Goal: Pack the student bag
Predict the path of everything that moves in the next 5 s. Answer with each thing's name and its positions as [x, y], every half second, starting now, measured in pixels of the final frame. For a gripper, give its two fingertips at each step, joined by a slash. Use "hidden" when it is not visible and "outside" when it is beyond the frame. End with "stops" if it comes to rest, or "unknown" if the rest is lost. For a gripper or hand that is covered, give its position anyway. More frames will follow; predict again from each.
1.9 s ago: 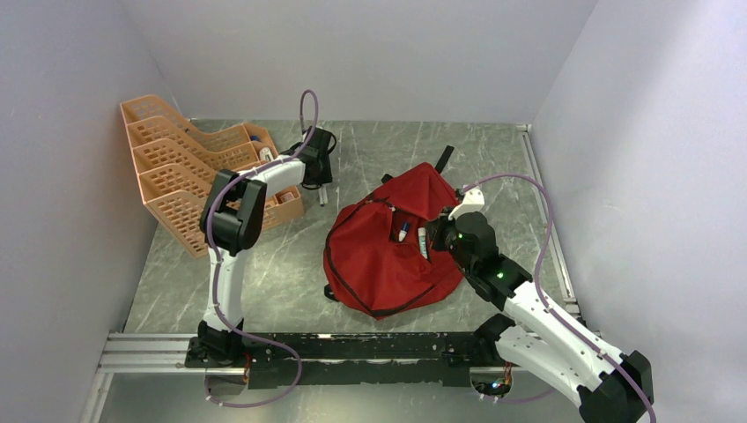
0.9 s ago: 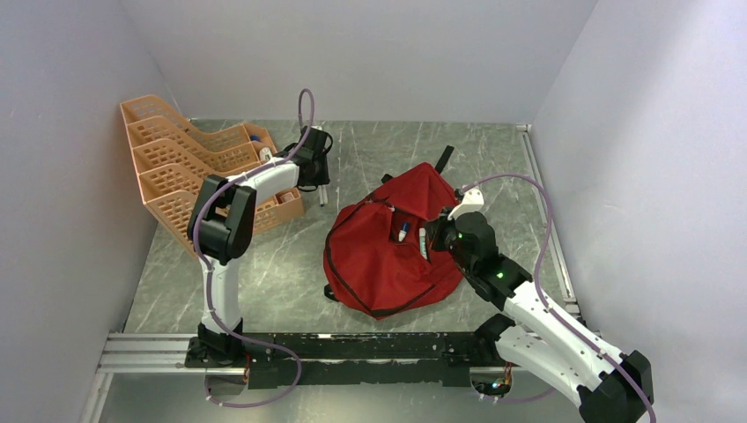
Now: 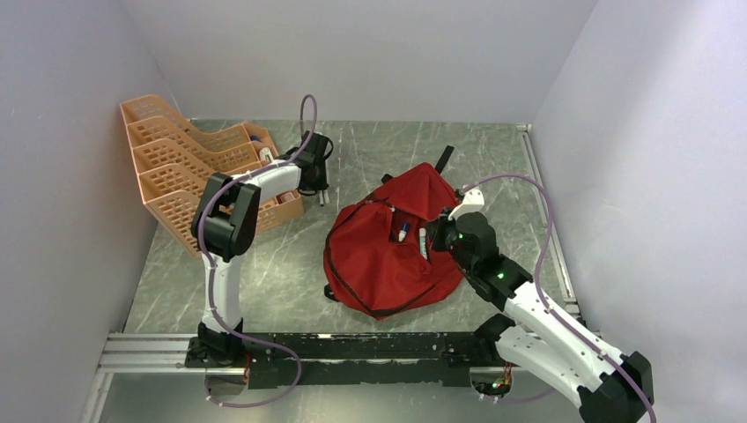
white marker with blue cap: [321, 189] [319, 189] [316, 184] [331, 205] [352, 235] [389, 263] [406, 249] [409, 237] [409, 227] hidden hidden
robot's left gripper: [317, 188]/[323, 187] [318, 189]/[320, 189] [317, 183]/[318, 183] [322, 192]/[323, 192] [349, 230]/[350, 230] [391, 264]/[392, 264] [414, 244]/[415, 244] [414, 227]/[414, 227] [424, 222]/[426, 222] [421, 225]/[429, 224] [399, 234]/[407, 236]

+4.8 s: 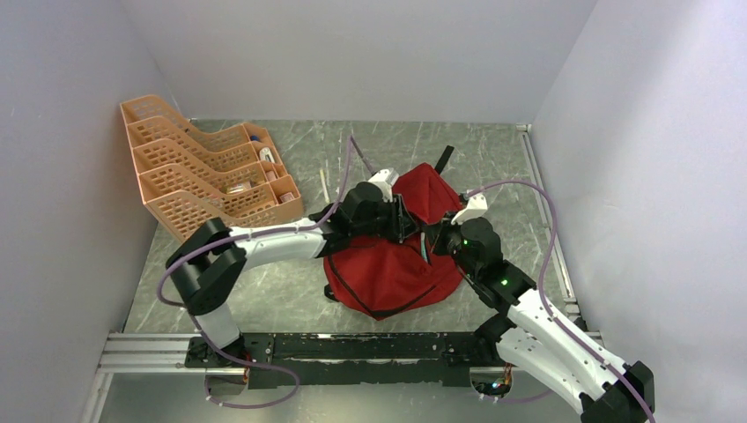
white pen with pale yellow cap: [324, 186] [324, 186] [324, 186] [324, 186] [324, 186] [324, 184] [334, 195] [356, 226] [385, 255] [405, 251] [419, 239]
robot's left gripper: [412, 228]/[419, 229] [349, 204]/[361, 205] [323, 177]/[335, 177] [318, 182]/[329, 183] [322, 185]/[331, 185] [327, 186]/[328, 186] [333, 177]/[334, 177] [359, 226]/[359, 226] [387, 257]/[388, 258] [410, 244]/[410, 244] [425, 232]/[426, 233]

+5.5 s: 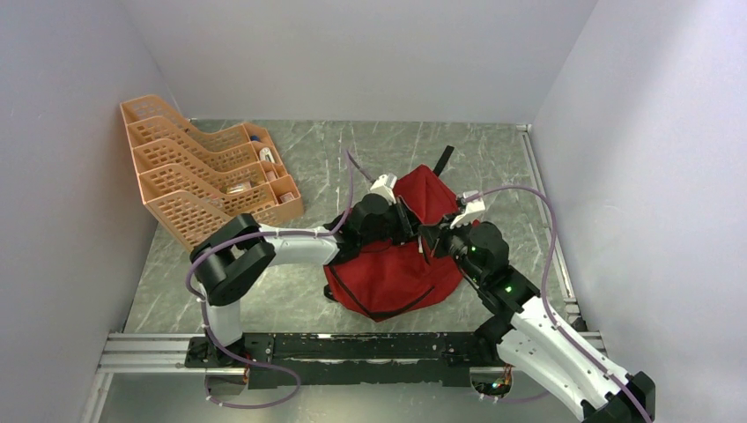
robot's left gripper: [427, 224]/[428, 224] [423, 226]/[431, 223] [410, 233]/[416, 232] [366, 264]/[370, 263] [352, 258]/[361, 258] [346, 242]/[356, 241] [345, 243]/[354, 242] stops
robot's right gripper: [421, 226]/[421, 226] [421, 228]/[421, 228] [423, 228]/[423, 228] [418, 230]/[418, 230] [404, 246]/[406, 245] [403, 225]/[413, 222] [379, 194]/[388, 192] [365, 200]/[375, 196] [368, 207]/[375, 203] [371, 201]/[371, 201] [374, 196]/[374, 196]

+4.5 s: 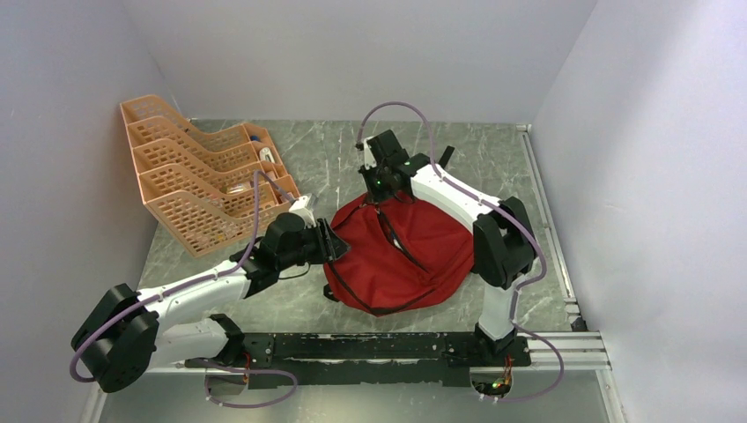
robot's left gripper: [340, 247]/[349, 246] [342, 245]/[352, 243] [360, 214]/[370, 208] [363, 212]/[371, 204] [373, 212]/[378, 203] [376, 218]/[380, 209] [379, 222]/[383, 215] [381, 216]/[381, 216] [370, 209]/[370, 209] [369, 199]/[369, 199] [364, 193]/[364, 193]
robot's right gripper: [371, 199]/[371, 199] [375, 197]/[375, 197] [381, 201]/[381, 201] [381, 202]/[381, 202] [380, 202]/[380, 202] [381, 203]/[381, 203] [381, 204]/[381, 204] [382, 209]/[382, 209] [386, 217]/[386, 217] [397, 231]/[397, 231] [410, 250]/[410, 250]

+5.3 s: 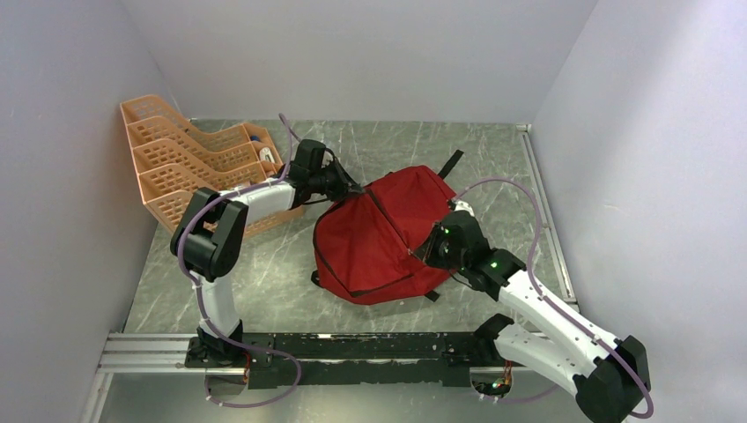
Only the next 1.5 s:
robot's left gripper: [363, 192]/[363, 192] [354, 176]/[361, 172] [310, 151]/[334, 151] [235, 209]/[268, 211]
robot's right gripper: [417, 252]/[417, 252] [423, 241]/[431, 243] [424, 217]/[456, 219] [435, 217]/[470, 215]

